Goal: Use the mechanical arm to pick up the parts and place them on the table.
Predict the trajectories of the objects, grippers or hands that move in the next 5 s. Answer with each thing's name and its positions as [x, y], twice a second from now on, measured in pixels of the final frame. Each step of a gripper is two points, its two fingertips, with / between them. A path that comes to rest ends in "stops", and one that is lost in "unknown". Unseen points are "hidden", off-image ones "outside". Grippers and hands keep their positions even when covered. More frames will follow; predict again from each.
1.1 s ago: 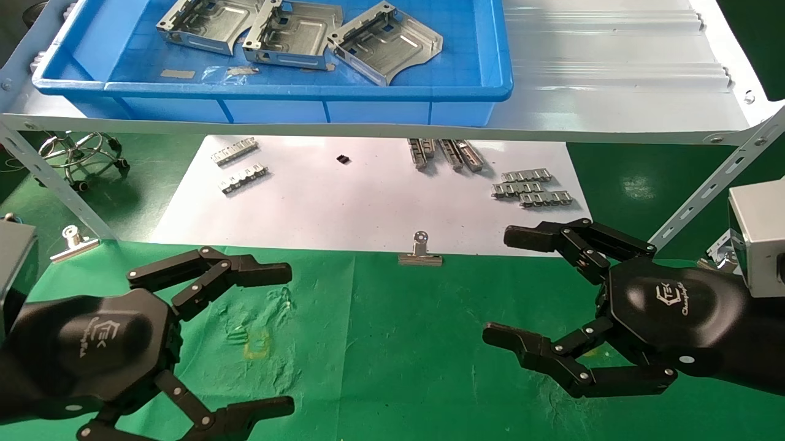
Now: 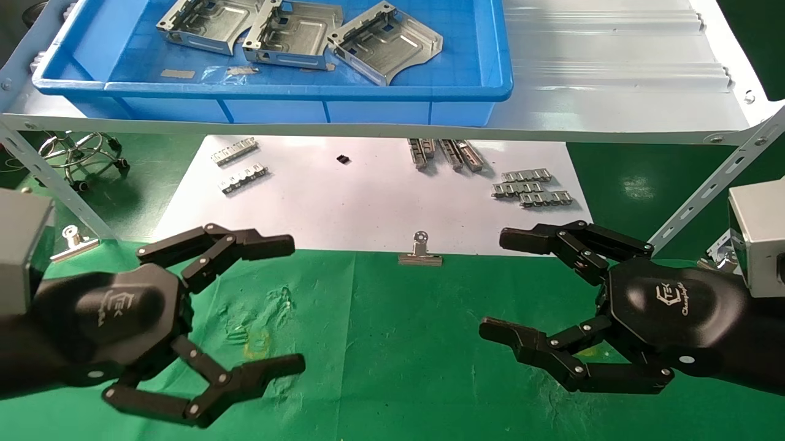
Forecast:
stamped metal bracket: [210, 21] [210, 21] [210, 21] [210, 21] [210, 21] [210, 21] [210, 21] [212, 21] [212, 17] [204, 5] [213, 0]
robot's left gripper: [277, 368]/[274, 271] [299, 217]/[276, 152] [276, 66]/[236, 28] [240, 19]/outside [220, 16]/[176, 4] [207, 23]/[160, 6] [205, 29]/[158, 9] [201, 25]/[164, 8] [192, 21]/[175, 13] [177, 6]/[170, 2] outside
robot's right gripper: [454, 327]/[470, 239] [447, 312]/[460, 247] [443, 290]/[449, 262] [444, 278]/[445, 272] stops

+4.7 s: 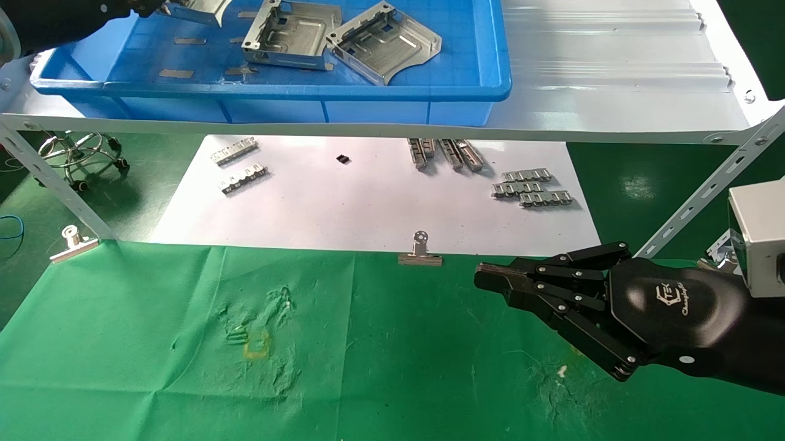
stamped metal bracket: [201, 0] [221, 0] [282, 62] [268, 223] [255, 353] [245, 356] [247, 352] stops
robot's left gripper: outside outside [226, 27]/[221, 18] [239, 159]/[237, 148] [233, 322]/[235, 313] [231, 332]/[233, 324] [235, 330]/[237, 322] [241, 328]/[243, 314] [266, 345]/[268, 307] [275, 359]/[276, 294] [277, 367]/[277, 287]
robot's right gripper: [444, 278]/[445, 273] [444, 278]/[445, 273] [444, 278]/[445, 273] [444, 278]/[445, 273] [444, 278]/[445, 273] [444, 278]/[445, 273] [444, 278]/[445, 273] [444, 278]/[445, 273] [444, 278]/[445, 273] [443, 285]/[447, 266] [445, 306]/[457, 251]

